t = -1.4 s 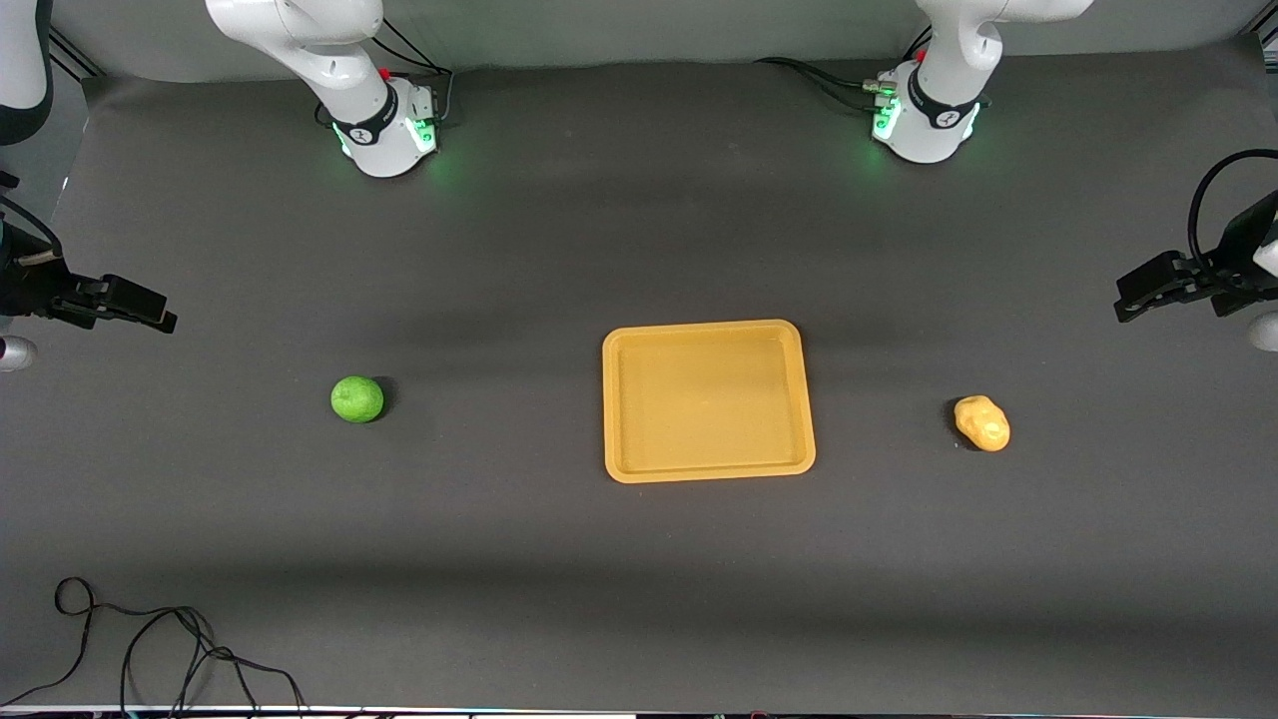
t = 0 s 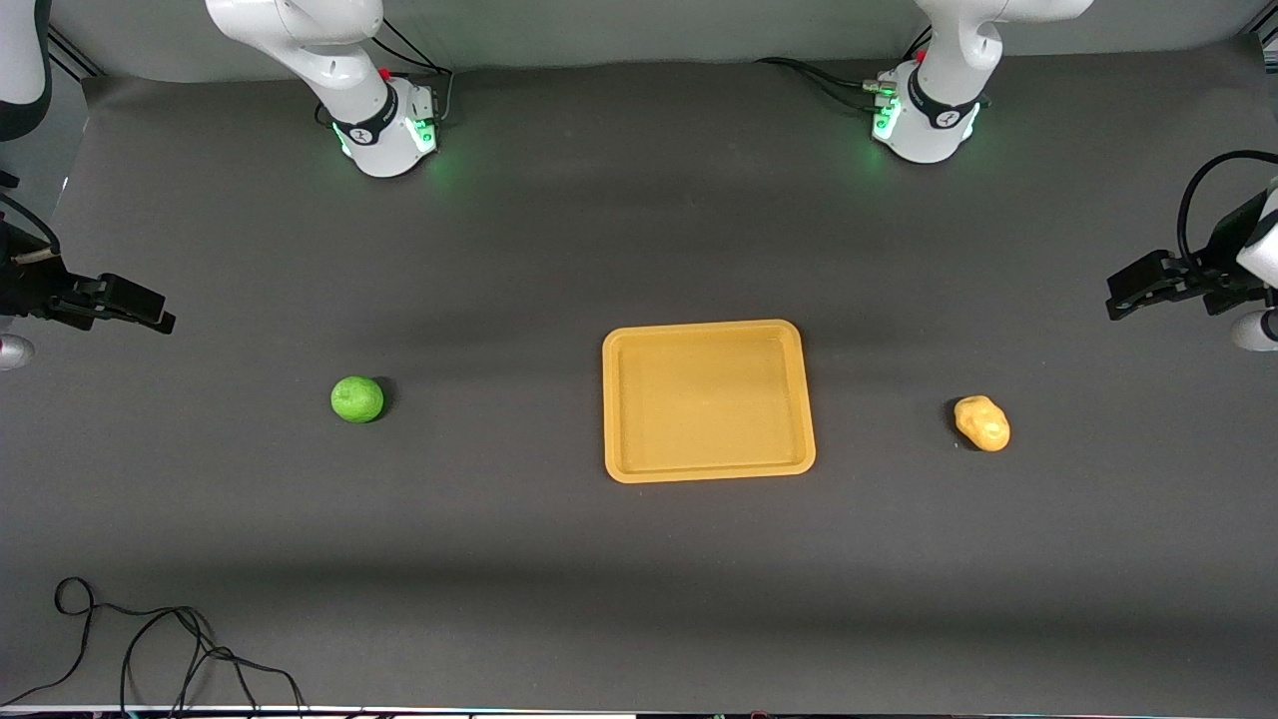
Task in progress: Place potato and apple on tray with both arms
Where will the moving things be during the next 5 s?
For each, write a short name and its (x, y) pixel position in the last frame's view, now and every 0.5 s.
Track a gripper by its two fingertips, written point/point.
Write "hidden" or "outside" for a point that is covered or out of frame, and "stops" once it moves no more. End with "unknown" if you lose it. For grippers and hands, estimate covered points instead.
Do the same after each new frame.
robot's left gripper: (1114, 312)/(1205, 307) (1112, 313)/(1203, 308) (1109, 314)/(1201, 314) (1108, 313)/(1200, 316) (1065, 342)/(1149, 347) (1012, 416)/(1084, 423) (979, 454)/(1039, 467) (964, 457)/(1017, 467) (975, 434)/(1029, 445) (964, 426)/(1017, 436) (960, 429)/(1008, 438)

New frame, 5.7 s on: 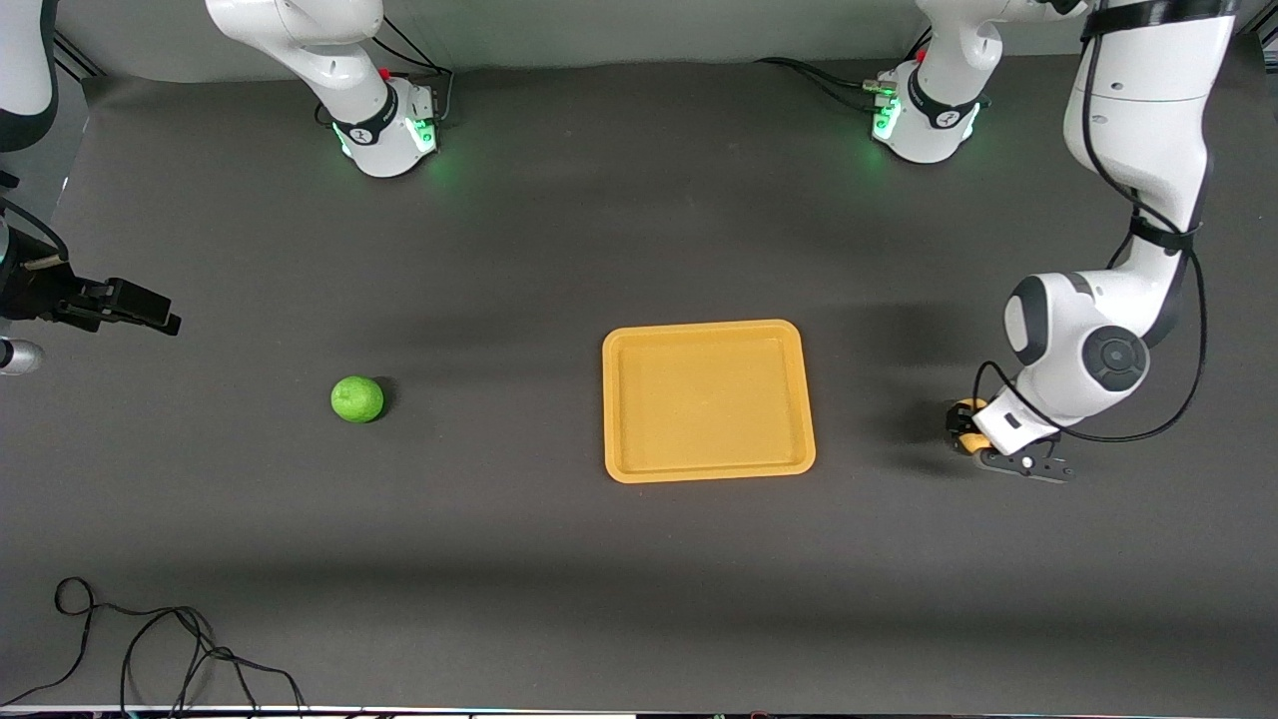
yellow potato: (977, 423) (873, 395) (791, 396) (762, 401) stops
robot's left gripper: (954, 433)/(996, 441) (854, 410)/(898, 410) (768, 405)/(810, 399) (743, 422)/(782, 415) (739, 420)/(778, 414) (736, 421)/(787, 411) (842, 380)/(907, 376) (1060, 346)/(1138, 348) (1144, 317)/(1231, 317) (1162, 334)/(1246, 331) (1166, 340)/(1254, 337)
robot's right gripper: (102, 324)/(174, 328) (102, 324)/(175, 328) (102, 324)/(175, 328) (103, 324)/(176, 327) (105, 324)/(178, 327) (177, 328)/(250, 329) (209, 353)/(276, 356) (277, 390)/(333, 395) (315, 404)/(366, 409) (328, 404)/(377, 408) (337, 394)/(376, 397)

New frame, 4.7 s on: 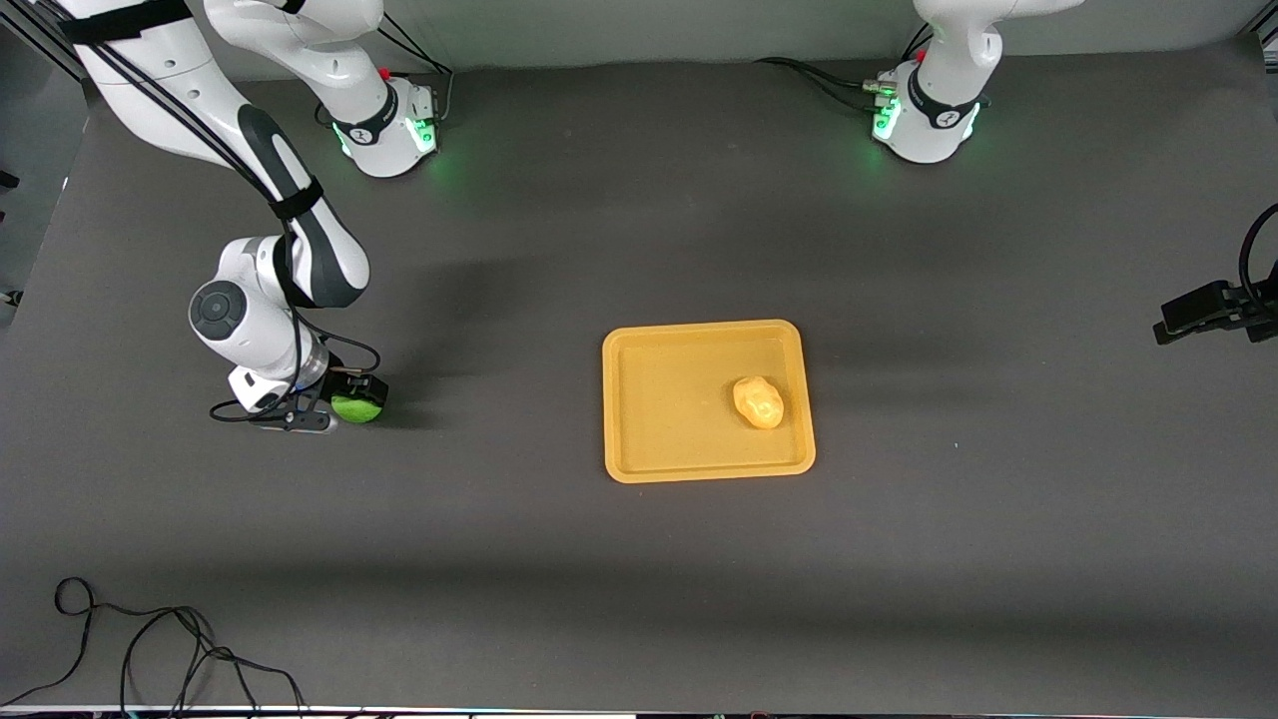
green apple: (357, 399) (322, 391) (284, 377) (370, 360) (545, 362) (626, 377) (680, 390) stops
robot's left gripper: (1162, 335)/(1248, 333) (1163, 341)/(1250, 339) (1151, 344)/(1239, 344) (1138, 331)/(1227, 332) (1126, 326)/(1213, 327) stops
robot's right gripper: (332, 398)/(378, 401) (329, 396)/(369, 397) (238, 366)/(289, 367) (321, 358)/(376, 359) (585, 330)/(640, 338) (652, 366)/(699, 372) (659, 392)/(702, 396) (658, 392)/(700, 397) (654, 392)/(699, 397) (652, 392)/(707, 399) (594, 330)/(665, 340)

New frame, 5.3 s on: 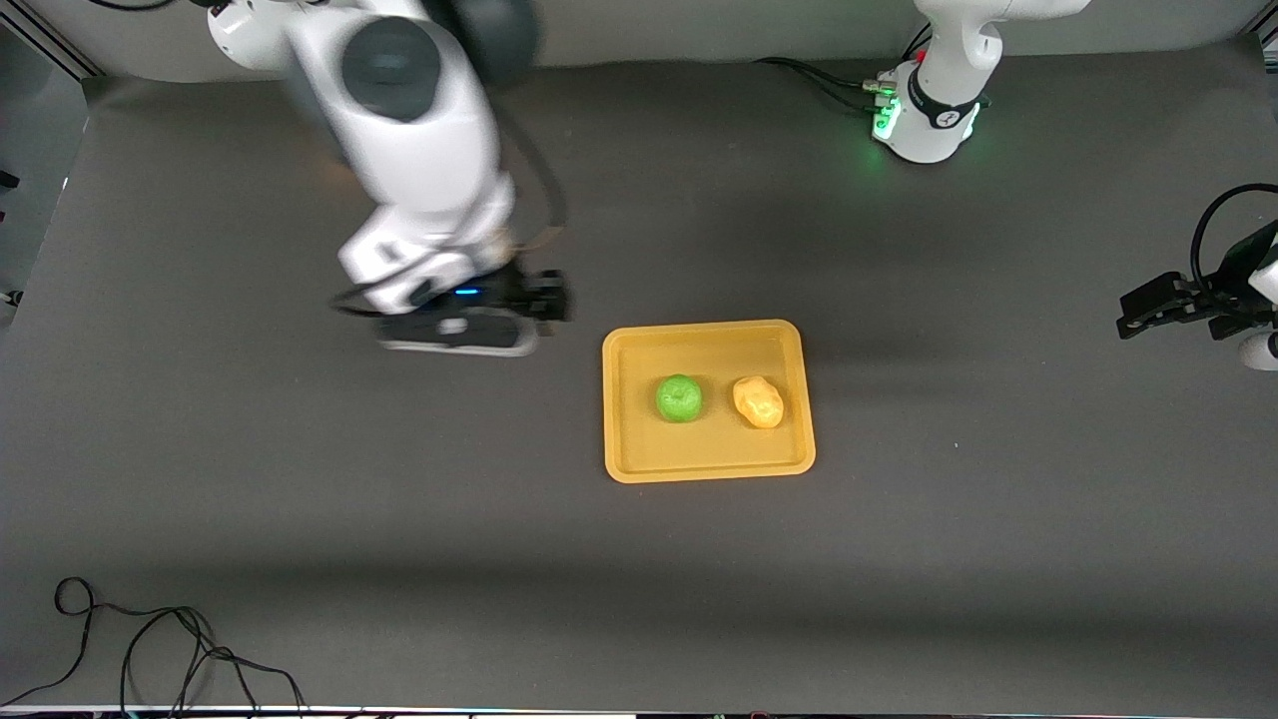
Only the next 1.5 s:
robot's right gripper: (458, 323)/(536, 329) (219, 307)/(300, 306) (100, 307)/(178, 311) (91, 308)/(168, 312)

